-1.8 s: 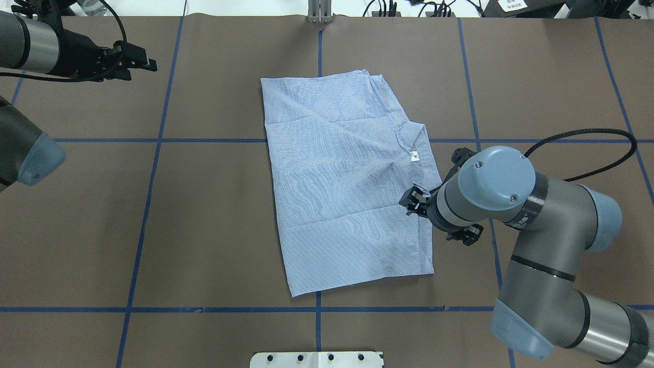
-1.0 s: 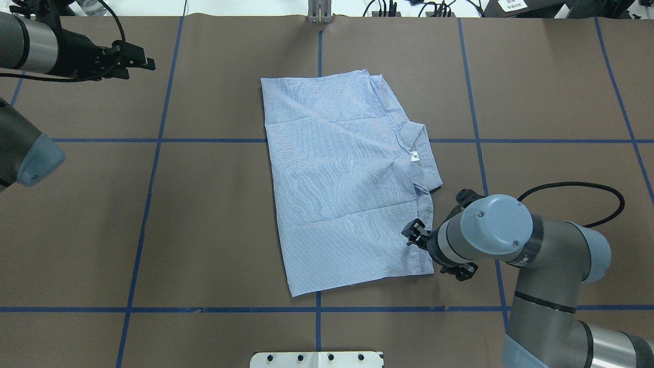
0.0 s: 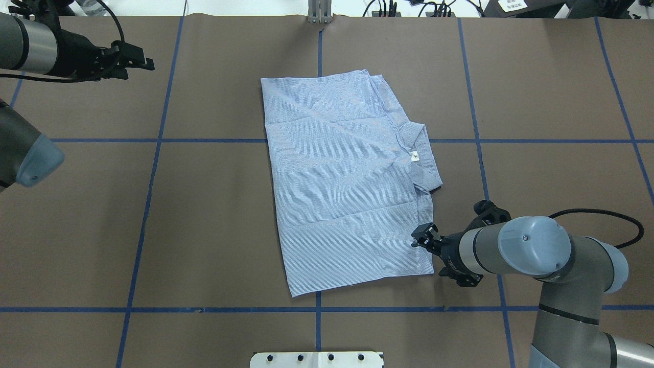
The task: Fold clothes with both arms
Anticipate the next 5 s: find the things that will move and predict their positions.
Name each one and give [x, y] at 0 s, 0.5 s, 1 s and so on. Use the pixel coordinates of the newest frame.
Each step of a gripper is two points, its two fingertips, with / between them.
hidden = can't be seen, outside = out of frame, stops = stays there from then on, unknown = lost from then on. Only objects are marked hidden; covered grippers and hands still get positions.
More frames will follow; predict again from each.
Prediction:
robot's right gripper: [415, 244]/[440, 270] [410, 254]/[436, 279] [410, 262]/[434, 285] [412, 264]/[432, 283] [419, 272]/[420, 274] [421, 262]/[423, 264] [416, 245]/[436, 266] [415, 250]/[436, 272] [414, 257]/[435, 278] [415, 261]/[434, 279] [415, 264]/[426, 274]

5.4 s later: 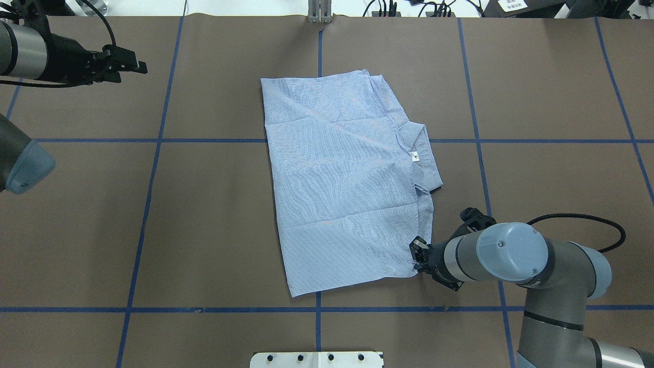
light blue striped shirt: [349, 182] [349, 182] [351, 189] [354, 196] stops
robot's left gripper: [121, 77]/[146, 69] [123, 79]/[148, 70] [173, 126]/[196, 113] [233, 203]/[255, 187] [252, 275]/[277, 259] [260, 303]/[292, 284] [267, 315]/[300, 296] [272, 314]/[302, 297] [278, 313]/[304, 298] [282, 313]/[301, 301] [284, 313]/[301, 303]
robot's right gripper: [417, 266]/[418, 267] [417, 261]/[418, 262] [418, 274]/[418, 275] [417, 290]/[418, 290] [415, 295]/[416, 296] [416, 294]/[416, 294] [420, 293]/[421, 293] stops

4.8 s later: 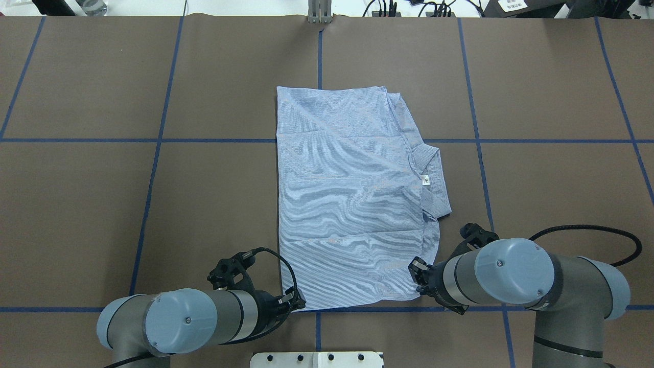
light blue striped shirt: [358, 199] [358, 199] [358, 200] [356, 202] [353, 185] [352, 167] [352, 157] [351, 149] [350, 142] stops
robot's left gripper: [283, 313]/[301, 302] [290, 309]/[295, 306] [293, 307]/[294, 307] [292, 305]/[292, 305] [280, 242]/[281, 241] [276, 186]/[276, 185] [272, 142]/[272, 142] [266, 117]/[267, 117] [267, 106]/[268, 106] stops
robot's right gripper: [420, 289]/[421, 289] [420, 287]/[421, 288] [420, 285]/[421, 286] [424, 282]/[425, 283] [414, 231]/[415, 232] [412, 167]/[412, 168] [403, 135]/[403, 135] [395, 110]/[396, 111] [396, 103]/[396, 103] [393, 100]/[393, 101] [391, 98]/[393, 99]

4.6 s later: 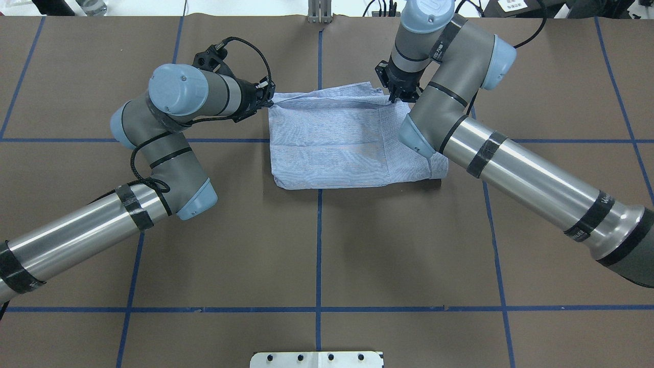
robot's left gripper: [269, 103]/[270, 103] [268, 101]/[269, 100] [243, 88]/[263, 70] [189, 101]/[213, 88] [92, 131]/[122, 136] outside/[32, 148] outside outside outside outside outside
robot's right gripper: [392, 100]/[393, 100] [391, 98]/[393, 99] [395, 62]/[421, 80] [446, 48]/[477, 69] [533, 68]/[570, 81] [603, 111]/[641, 114] [649, 127]/outside outside outside outside outside

